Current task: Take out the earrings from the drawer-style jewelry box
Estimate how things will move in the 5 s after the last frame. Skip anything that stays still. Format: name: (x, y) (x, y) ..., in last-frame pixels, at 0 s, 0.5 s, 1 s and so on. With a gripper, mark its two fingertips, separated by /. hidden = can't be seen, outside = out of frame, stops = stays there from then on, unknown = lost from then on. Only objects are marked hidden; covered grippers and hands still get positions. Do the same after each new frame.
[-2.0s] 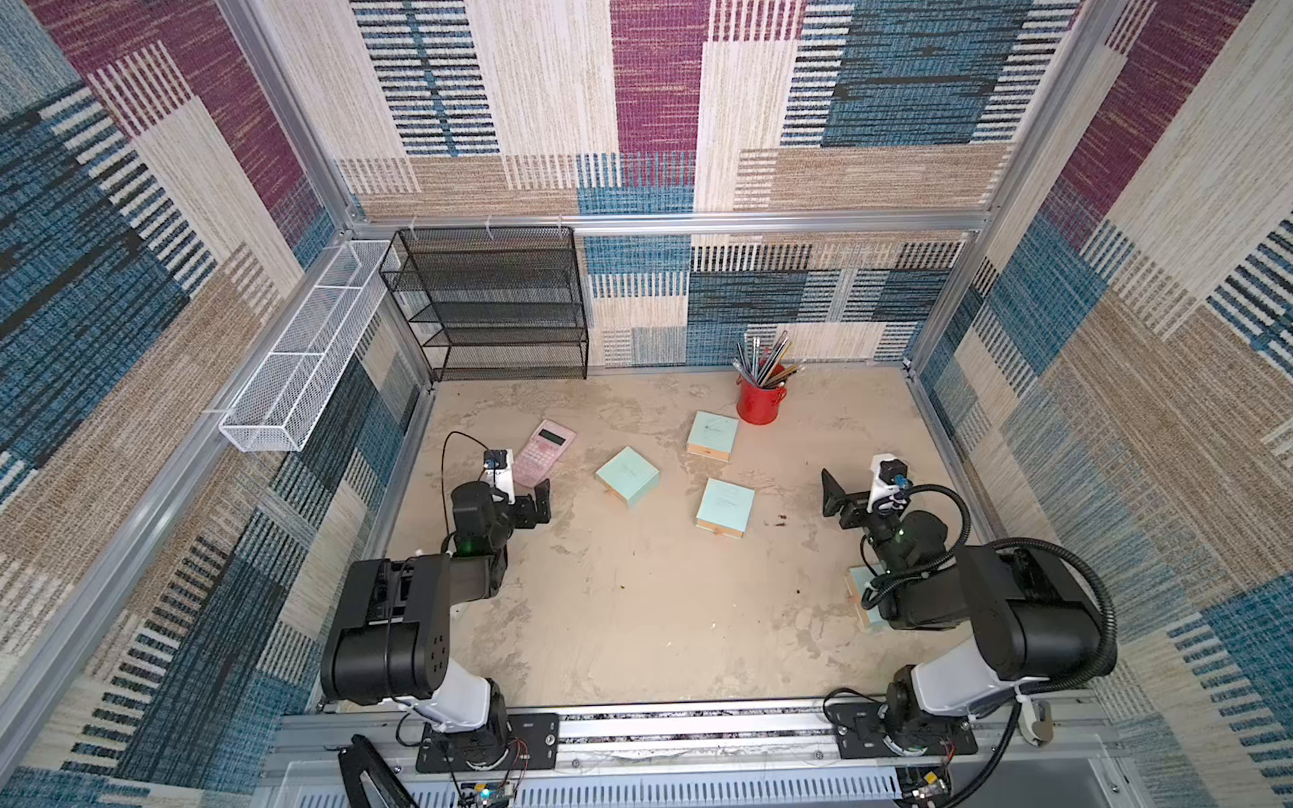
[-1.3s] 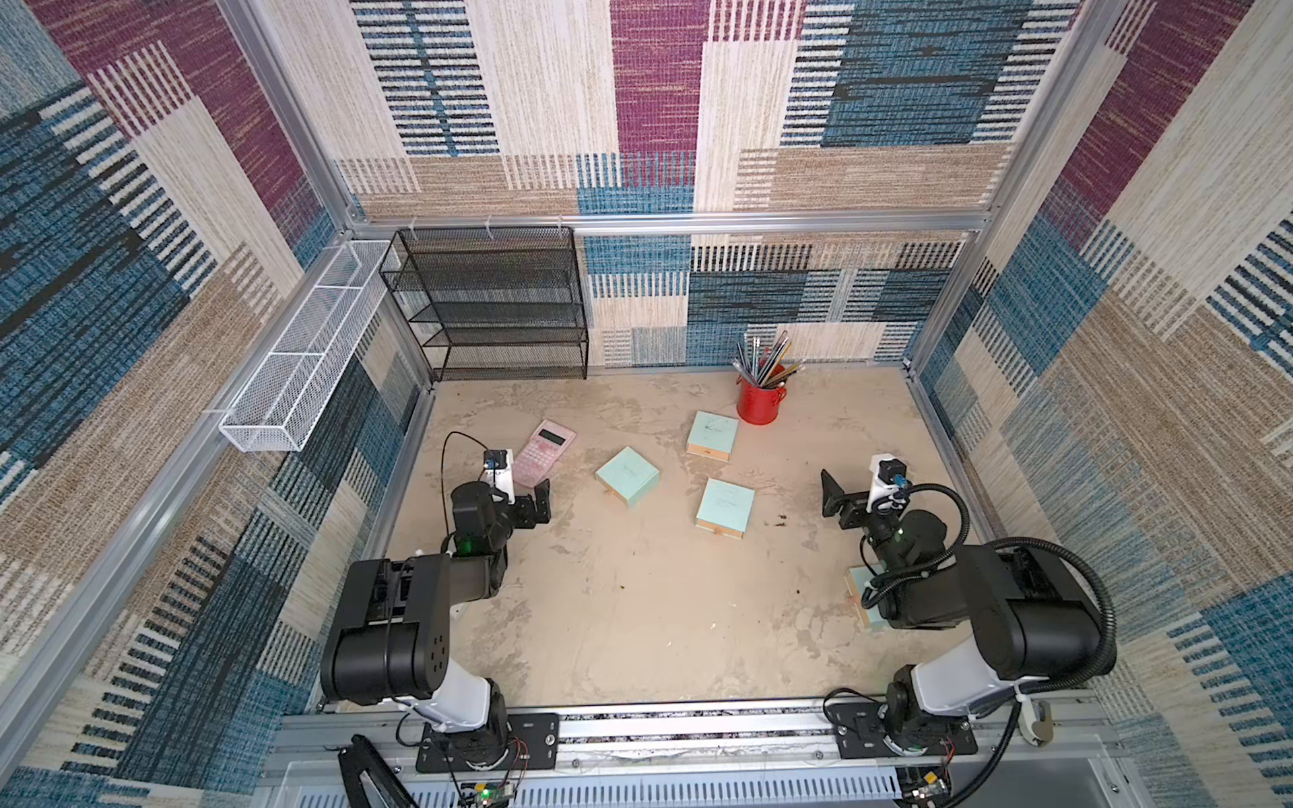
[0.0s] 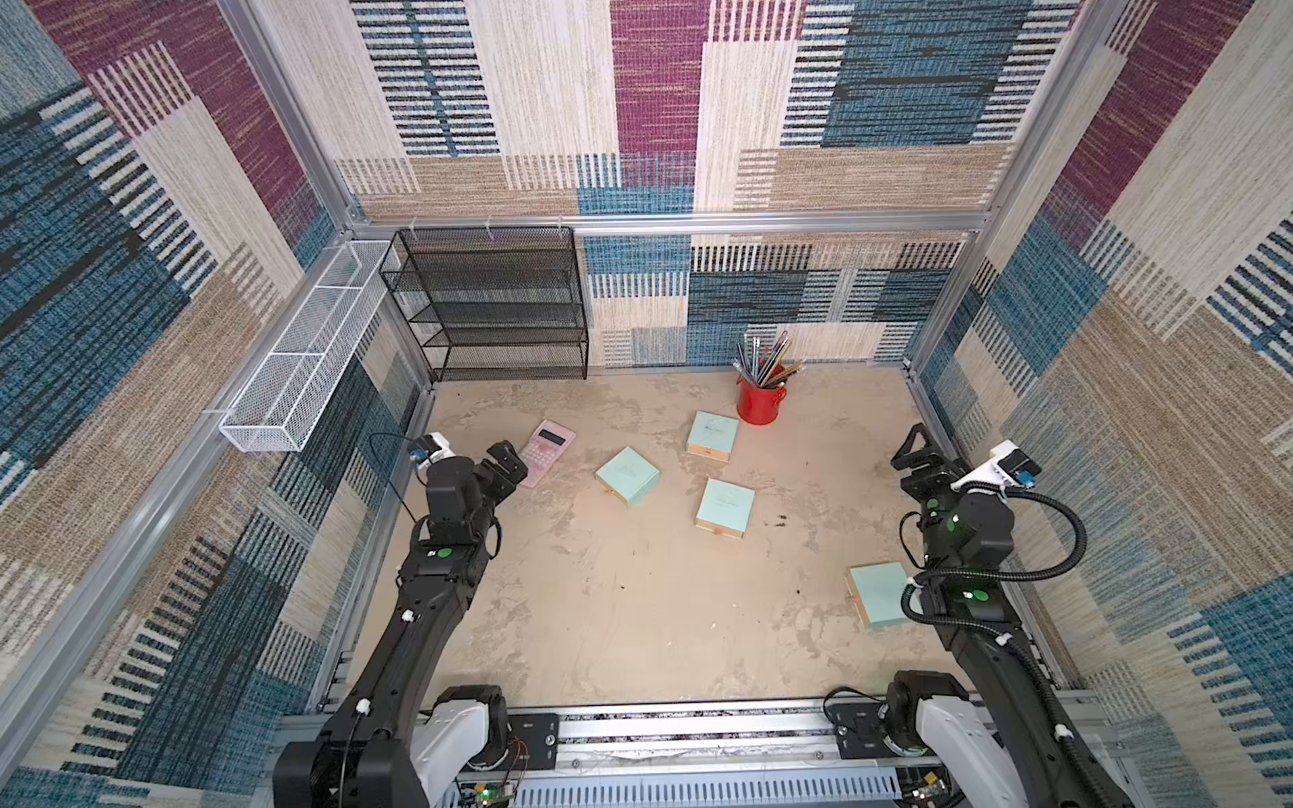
mint drawer-style jewelry box: (881, 596) (881, 596) (881, 596) (864, 596) (836, 597) (808, 598) (808, 598) (806, 598) (798, 596) (770, 576) (754, 560)
robot's left gripper: (469, 478)/(508, 445) (588, 506)/(612, 481) (679, 570)/(707, 557) (715, 577)/(740, 563) (740, 588)/(760, 579) (750, 612)/(766, 605) (751, 613)/(766, 607) (764, 617)/(774, 612) (774, 607)/(775, 606) (739, 584)/(740, 583) (725, 565)/(725, 564)
robot's right gripper: (918, 426)/(956, 458) (873, 497)/(910, 536) (895, 530)/(928, 577) (866, 533)/(894, 577) (820, 538)/(842, 575) (808, 538)/(827, 574) (807, 538)/(826, 572) (807, 544)/(825, 578) (803, 545)/(821, 580) (761, 517)/(782, 546) (734, 481)/(753, 507)

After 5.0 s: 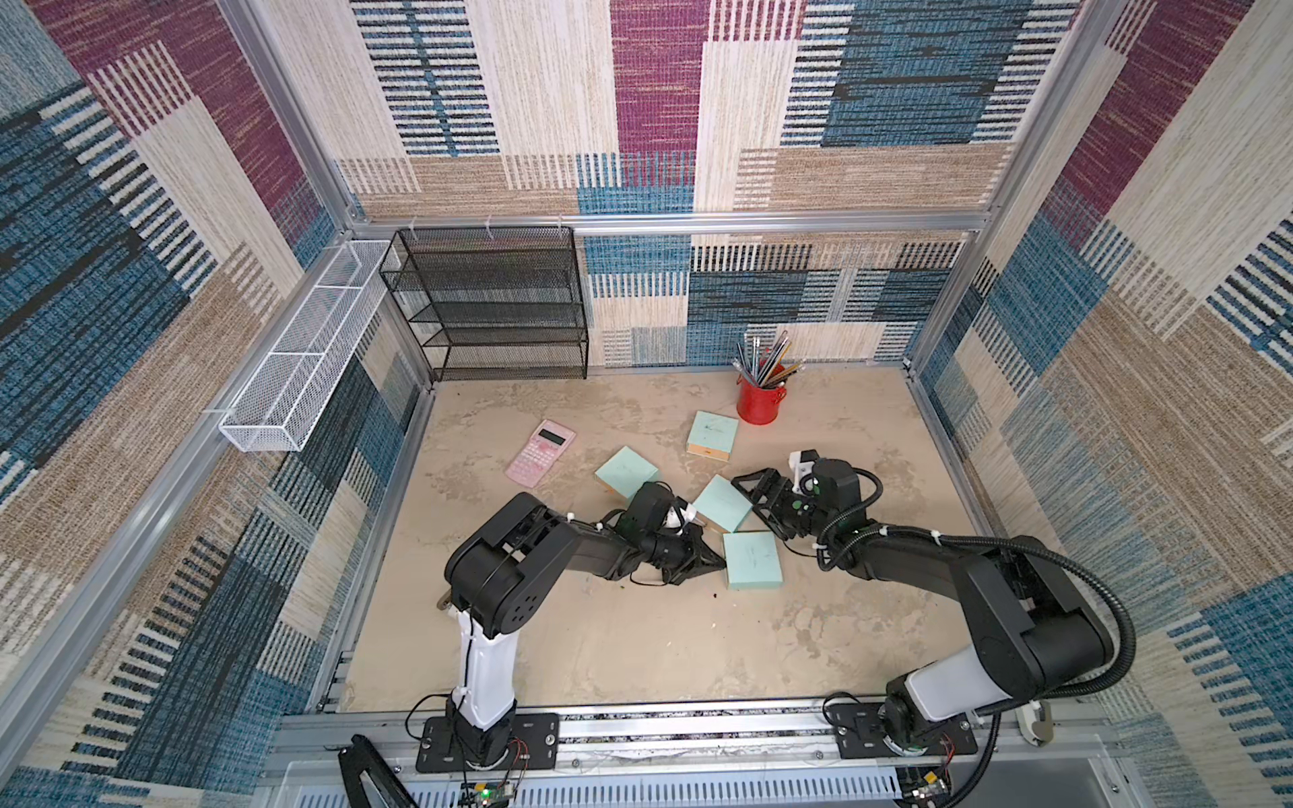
mint drawer-style jewelry box: (754, 560) (747, 560) (752, 562) (743, 546) (735, 539) (732, 539) (730, 540) (727, 543) (721, 548) stops
robot's left gripper: (725, 565)/(725, 564) (721, 568)/(722, 567) (725, 571)/(726, 570) (722, 565)/(723, 565) (714, 558)/(715, 558) (712, 561)/(713, 561) (710, 564)/(711, 563) (704, 568)/(705, 568) (693, 579)/(694, 578) stops
robot's right gripper: (734, 481)/(753, 507) (745, 483)/(768, 502) (743, 569)/(772, 594) (735, 546)/(762, 573) (744, 515)/(770, 536) (730, 517)/(734, 519) (732, 535)/(733, 536) (734, 532)/(735, 532) (734, 528)/(735, 529) (715, 507)/(750, 517) (727, 528)/(767, 537)

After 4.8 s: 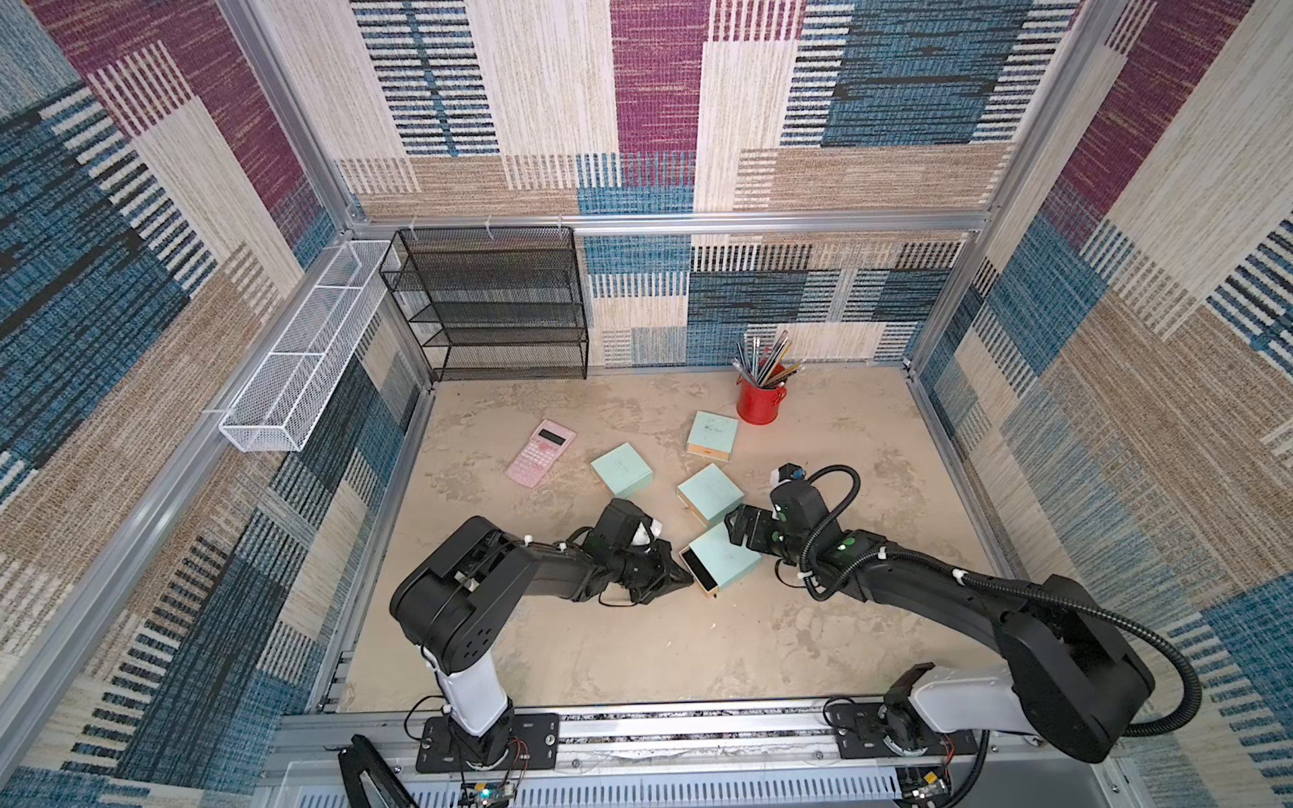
robot's left gripper: (692, 581)/(693, 581) (693, 578)/(694, 577) (692, 579)/(693, 578) (692, 578)/(693, 578) (689, 582)/(690, 581) (684, 587)/(685, 587) (681, 588)/(682, 588) (680, 591)/(684, 588) (669, 592)/(682, 583) (632, 544)/(659, 537) (620, 531)/(651, 529)
robot's right gripper: (727, 518)/(768, 529) (707, 537)/(755, 538) (700, 557)/(751, 549) (697, 551)/(748, 541) (700, 551)/(750, 541) (703, 550)/(753, 540) (702, 549)/(753, 540) (694, 553)/(744, 543) (692, 548)/(718, 541) (702, 568)/(712, 565) (703, 571)/(712, 568)

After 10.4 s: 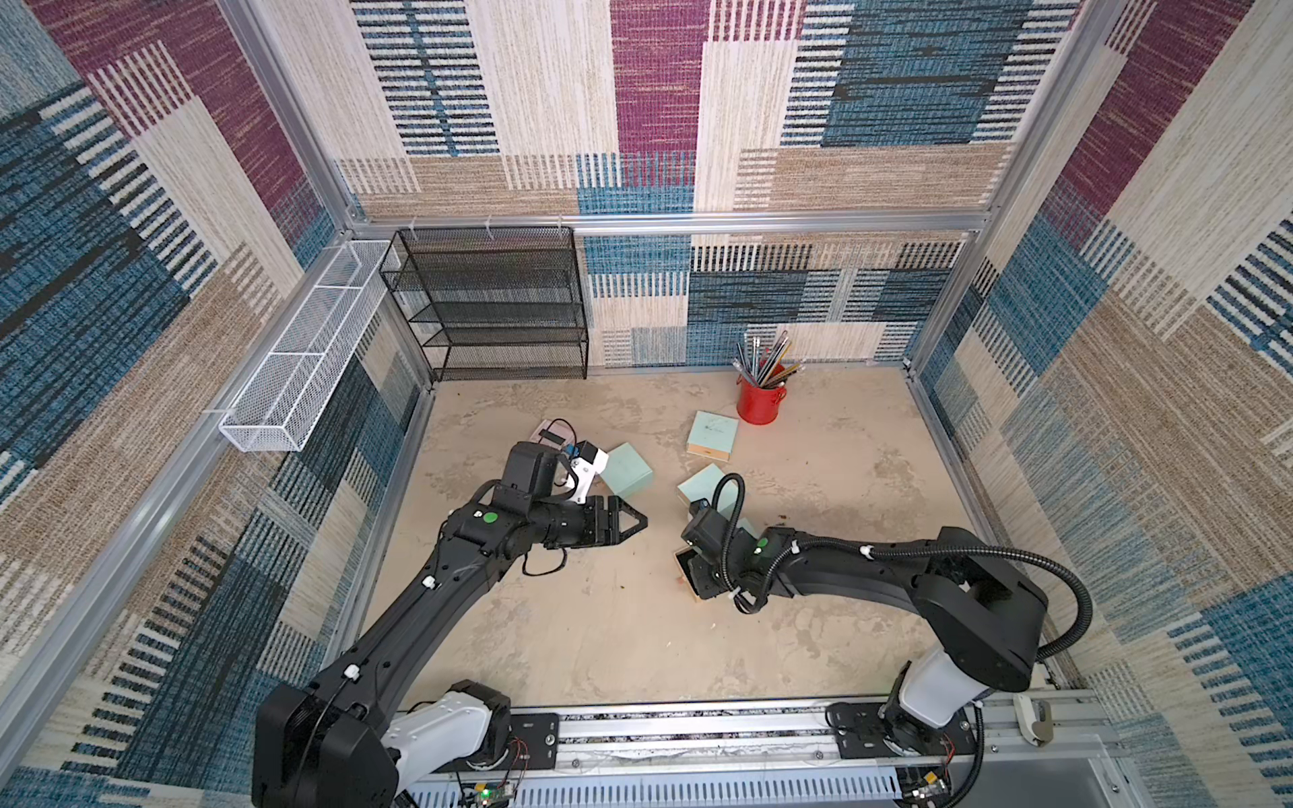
robot's left gripper: (617, 525)/(645, 521) (617, 524)/(645, 519) (615, 520)/(644, 519) (651, 529)/(678, 551) stops
robot's right gripper: (701, 572)/(711, 568) (703, 568)/(708, 566) (700, 563)/(704, 562) (736, 537)/(740, 536) (818, 547)/(823, 550) (844, 557)/(848, 560) (857, 569)/(861, 572) (866, 565)/(870, 569) (868, 563)/(873, 568) (866, 561)/(874, 569) (867, 518)/(883, 532)

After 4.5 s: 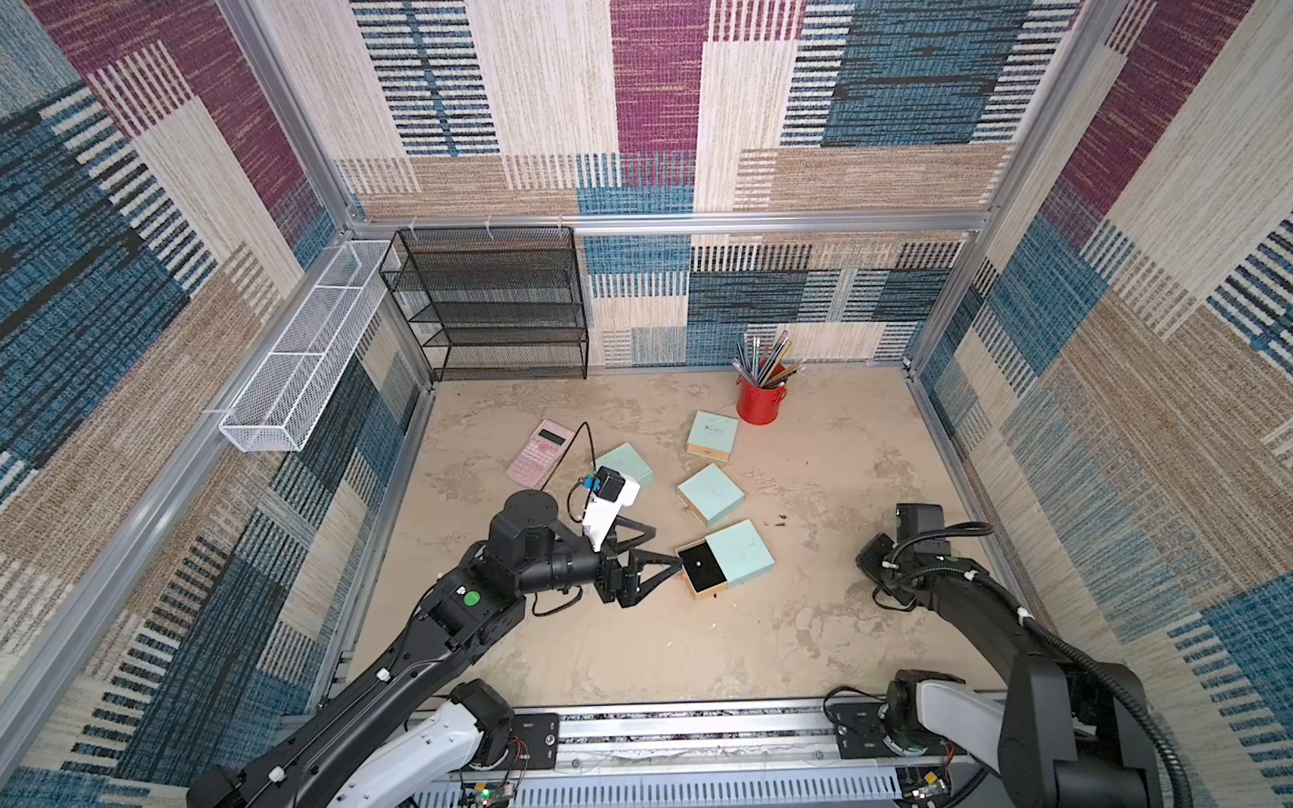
robot's left gripper: (656, 532)/(680, 563) (653, 530)/(679, 561) (611, 522)/(654, 539) (616, 554)/(659, 565) stops
robot's right gripper: (866, 561)/(874, 569) (867, 518)/(883, 532) (715, 508)/(750, 510) (689, 561)/(712, 558) (689, 560)/(705, 558) (693, 565)/(706, 563) (693, 565)/(703, 563) (695, 562)/(700, 561) (692, 559)/(696, 558) (701, 545)/(705, 544) (790, 540)/(794, 542)

